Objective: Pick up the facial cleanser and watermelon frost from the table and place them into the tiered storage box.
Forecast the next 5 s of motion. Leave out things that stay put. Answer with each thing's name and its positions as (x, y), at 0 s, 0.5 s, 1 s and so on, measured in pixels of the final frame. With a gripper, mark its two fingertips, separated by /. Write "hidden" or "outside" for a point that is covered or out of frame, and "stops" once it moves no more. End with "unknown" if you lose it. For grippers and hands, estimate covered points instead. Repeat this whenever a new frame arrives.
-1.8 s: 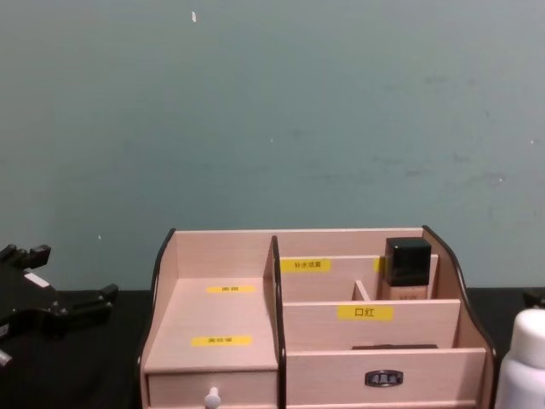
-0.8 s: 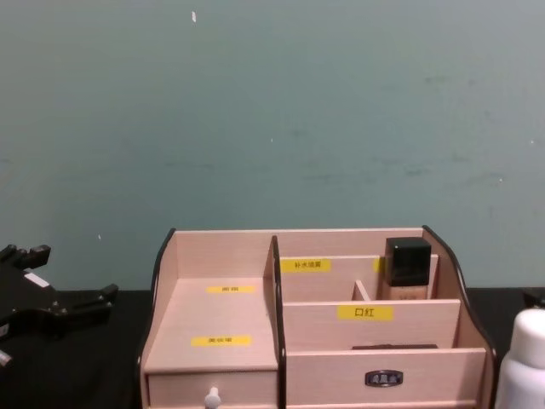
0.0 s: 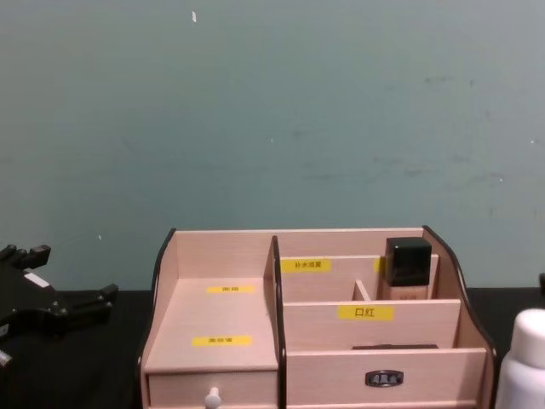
white spray bottle: (524, 407) (524, 407) (524, 407) (524, 407) (524, 407) (524, 407) (524, 407) (524, 407) (513, 352) (499, 283) (445, 218)
robot's right gripper: outside outside outside outside outside (495, 398)/outside (482, 396)/(535, 353) (490, 387)/(527, 358) (495, 383)/(527, 358) (495, 298)/(525, 274) (412, 188)/(444, 170)

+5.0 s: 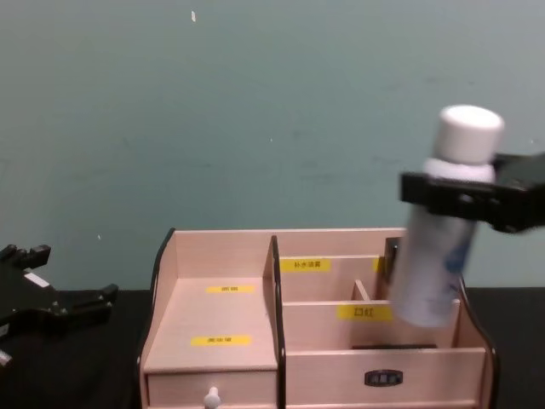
white spray bottle: (445, 218) (370, 208) (353, 215) (345, 217) (343, 217) (342, 212) (341, 213) (339, 225) (336, 237) (333, 248) (329, 257)
robot's right gripper: (412, 188)/(444, 170) (339, 179)/(372, 164) (320, 186)/(354, 171) (313, 192)/(346, 177) (313, 191)/(345, 177) (312, 185)/(344, 173) (311, 179)/(344, 166) (308, 188)/(341, 175) (303, 199)/(335, 186) (305, 230)/(336, 216) (304, 247)/(335, 233)

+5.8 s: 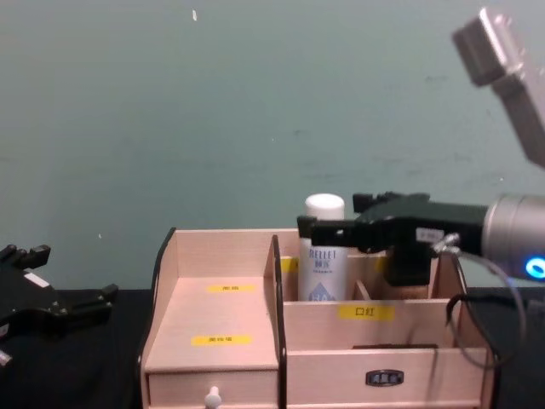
robot's right gripper: (304, 229)/(357, 205) (356, 231)/(414, 202) (407, 389)/(481, 348) outside outside outside outside outside outside outside (344, 391)/(397, 360)

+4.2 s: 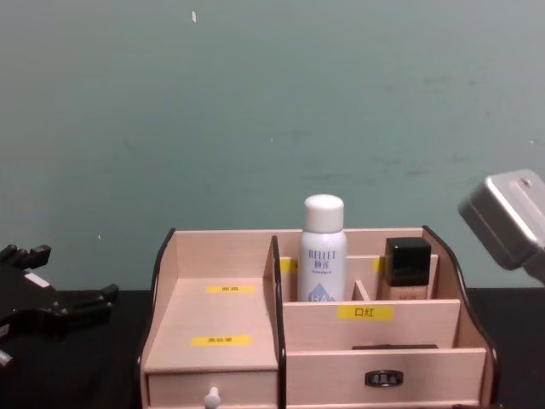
clear jar with blue lid: hidden (371, 407) (320, 356) (251, 302) (230, 284) (231, 285) (231, 291) (230, 294) (228, 296) stops
robot's right gripper: outside outside/(416, 407) (313, 344)/(367, 315) (216, 278)/(274, 253) (206, 265)/(260, 243) (208, 266)/(260, 247) (208, 273)/(259, 254) (199, 276)/(268, 250) (227, 200)/(301, 171) (392, 113)/(472, 84) (525, 166)/outside

